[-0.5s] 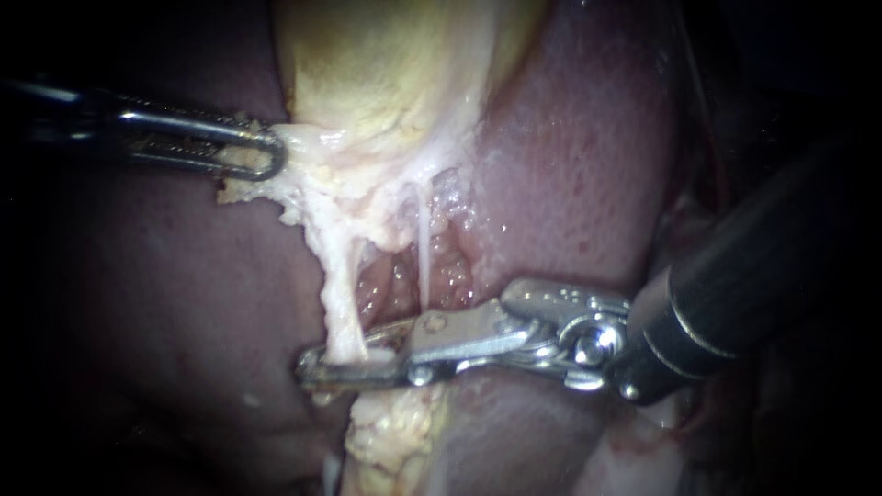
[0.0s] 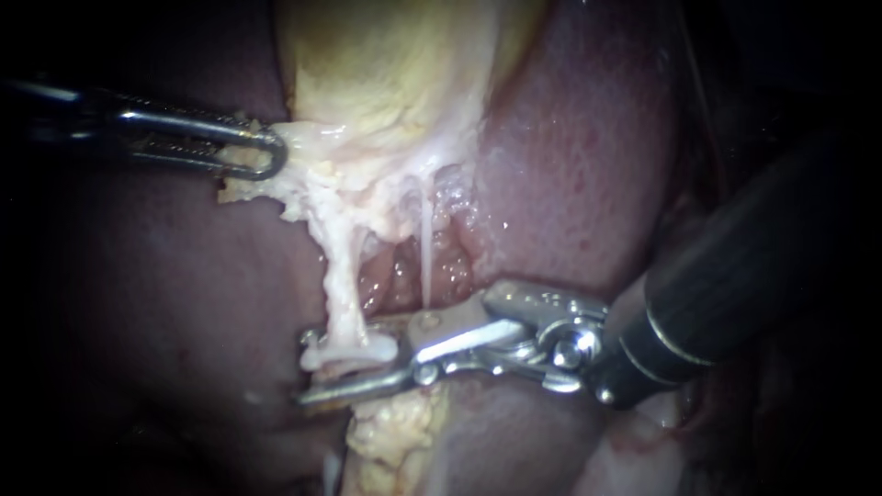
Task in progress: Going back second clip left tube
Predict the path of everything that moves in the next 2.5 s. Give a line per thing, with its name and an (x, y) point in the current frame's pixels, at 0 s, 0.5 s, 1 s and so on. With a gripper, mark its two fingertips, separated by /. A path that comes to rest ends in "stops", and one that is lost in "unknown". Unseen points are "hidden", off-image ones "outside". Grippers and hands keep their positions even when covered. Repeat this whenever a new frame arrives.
white surgical clip: (350, 353) (355, 333) (360, 313) (362, 316) (364, 316) (383, 324)
white surgical clip: (353, 371) (357, 352) (361, 333) (364, 335) (364, 335) (380, 342)
thick white tissue tube: (342, 288) (346, 280) (350, 271) (351, 274) (353, 274) (380, 285)
left gripper: (285, 158)/(280, 145) (286, 159)/(280, 145) (287, 160)/(281, 146) (287, 160)/(281, 146) (287, 161)/(281, 147) (351, 201)/(345, 186)
right gripper: (303, 336)/(299, 402) (314, 306)/(307, 374) (325, 276)/(316, 346) (429, 256)/(433, 344) (515, 240)/(520, 331) (514, 240)/(518, 331)

